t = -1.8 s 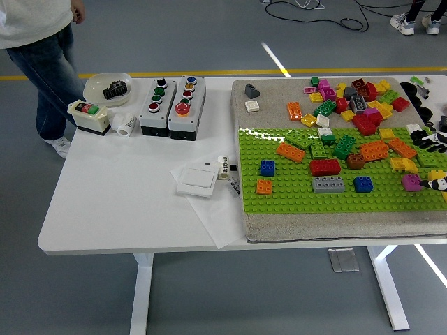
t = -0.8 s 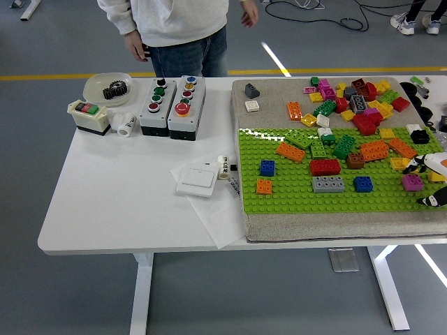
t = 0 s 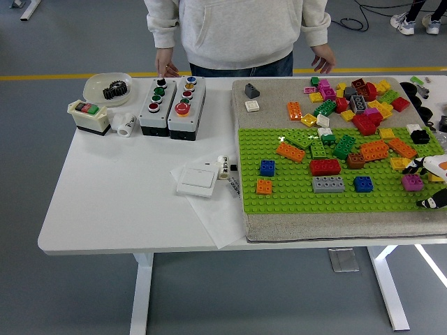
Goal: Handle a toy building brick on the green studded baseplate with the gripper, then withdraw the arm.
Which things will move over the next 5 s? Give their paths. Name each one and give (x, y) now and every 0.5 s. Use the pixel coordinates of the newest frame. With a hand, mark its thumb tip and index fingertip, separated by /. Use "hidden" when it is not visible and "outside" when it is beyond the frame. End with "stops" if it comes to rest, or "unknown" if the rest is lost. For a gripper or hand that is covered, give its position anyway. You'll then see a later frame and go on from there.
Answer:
pink square brick: (412, 183) (412, 183) (412, 183) (412, 183) (412, 183) (412, 183) (411, 183) (408, 180) (402, 173) (382, 169) (363, 172)
green studded baseplate: (347, 170) (347, 170) (347, 170) (347, 170) (347, 170) (347, 170) (346, 169) (341, 167) stops
five-fingered robot hand: (416, 203)/(402, 172) (418, 202)/(405, 171) (415, 199)/(403, 170) (412, 194)/(406, 172) (410, 192)/(406, 173) (408, 191)/(406, 174) (407, 190)/(405, 174) (403, 187)/(403, 171) (397, 180)/(399, 164) (377, 176)/(378, 160) (360, 180)/(358, 163)
human hand on the left: (176, 70)/(175, 77) (193, 74)/(175, 78) (207, 80)/(176, 80) stops
human hand on the right: (313, 64)/(316, 71) (341, 76)/(363, 77) (339, 77)/(363, 78) (339, 77)/(363, 78) (339, 77)/(363, 78) (339, 77)/(363, 78) (339, 77)/(363, 78) (381, 74)/(386, 80) (353, 99)/(364, 113) (328, 121)/(338, 137) (333, 125)/(338, 139)

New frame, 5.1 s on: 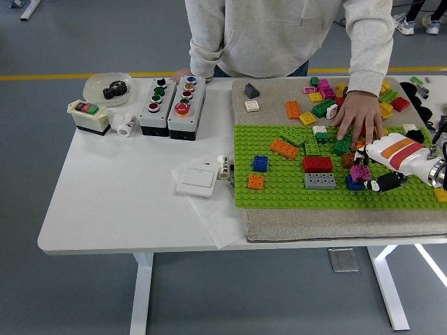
five-fingered robot hand: (358, 181)/(356, 164) (359, 184)/(357, 166) (358, 184)/(356, 167) (359, 184)/(357, 167) (358, 184)/(356, 167) (358, 184)/(356, 167) (359, 187)/(354, 170) (358, 188)/(351, 170) (357, 188)/(348, 170) (353, 189)/(344, 167) (353, 185)/(340, 152)
human hand on the right: (333, 126)/(339, 139) (333, 126)/(339, 139) (333, 126)/(339, 140) (333, 126)/(339, 140) (333, 125)/(339, 138) (330, 111)/(335, 126) (319, 110)/(331, 128) (316, 112)/(331, 131) stops

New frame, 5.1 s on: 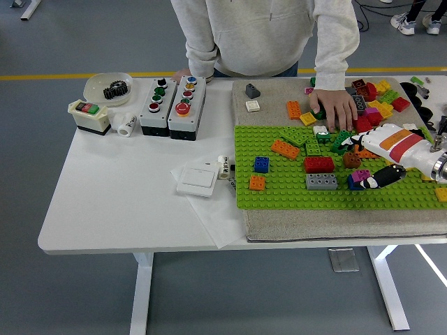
five-fingered robot hand: (353, 184)/(339, 148) (361, 187)/(354, 145) (362, 204)/(356, 163) (362, 209)/(355, 169) (366, 208)/(360, 171) (365, 208)/(362, 173) (365, 207)/(362, 174) stops

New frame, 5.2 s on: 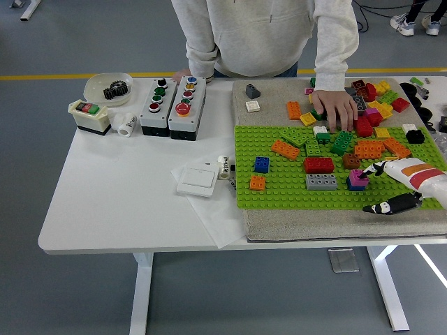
flat orange brick: (293, 110) (293, 110) (293, 110) (293, 110) (293, 110) (293, 110) (293, 110) (293, 110) (290, 110) (285, 111) (284, 112)
five-fingered robot hand: (362, 209)/(360, 177) (367, 199)/(366, 167) (387, 185)/(388, 151) (416, 177)/(418, 148) (428, 185)/(428, 165) (427, 185)/(427, 165) (419, 176)/(420, 156) (392, 161)/(393, 141) (366, 156)/(367, 136) (340, 155)/(340, 134) (326, 161)/(325, 141)
human hand on the left: (207, 80)/(176, 80) (207, 80)/(176, 80) (207, 80)/(176, 80) (207, 80)/(176, 80) (207, 80)/(176, 80) (207, 80)/(176, 80) (207, 80)/(176, 80) (207, 80)/(176, 80) (204, 78)/(176, 81) (212, 90)/(194, 99) (241, 121)/(230, 135)
human hand on the right: (320, 113)/(332, 132) (319, 113)/(331, 130) (320, 113)/(330, 131) (320, 113)/(330, 131) (320, 113)/(330, 131) (313, 120)/(325, 139) (302, 132)/(318, 152) (304, 124)/(320, 140) (302, 113)/(314, 124) (295, 122)/(302, 129) (295, 125)/(303, 130)

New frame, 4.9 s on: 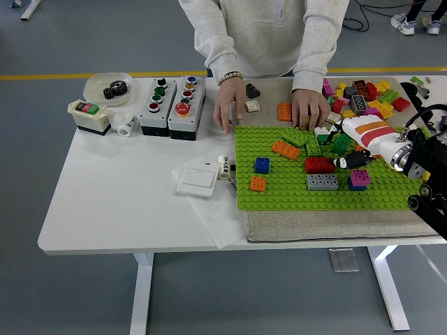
five-fingered robot hand: (329, 161)/(328, 142) (318, 166)/(316, 146) (315, 173)/(313, 155) (316, 176)/(315, 158) (315, 175)/(314, 158) (315, 174)/(313, 159) (315, 174)/(314, 159) (316, 174)/(314, 159) (317, 173)/(313, 157) (319, 166)/(315, 150) (323, 167)/(320, 150)
human hand on the left: (240, 119)/(228, 133) (245, 123)/(234, 139) (245, 123)/(235, 140) (246, 122)/(235, 140) (245, 121)/(235, 140) (242, 119)/(235, 138) (235, 104)/(233, 123) (210, 74)/(213, 90) (174, 60)/(175, 68) (179, 80)/(159, 78) (179, 82)/(159, 79)

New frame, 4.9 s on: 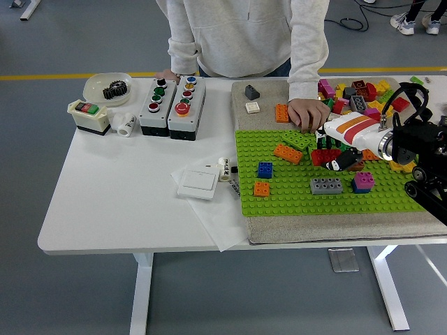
long red brick: (326, 158) (331, 168) (333, 173) (328, 175) (328, 182) stops
five-fingered robot hand: (322, 165)/(319, 148) (325, 175)/(323, 159) (327, 180)/(325, 164) (322, 183)/(322, 166) (320, 188)/(320, 172) (319, 190)/(319, 174) (319, 190)/(319, 173) (321, 190)/(317, 171) (323, 189)/(319, 169) (329, 191)/(324, 169) (335, 192)/(331, 169)

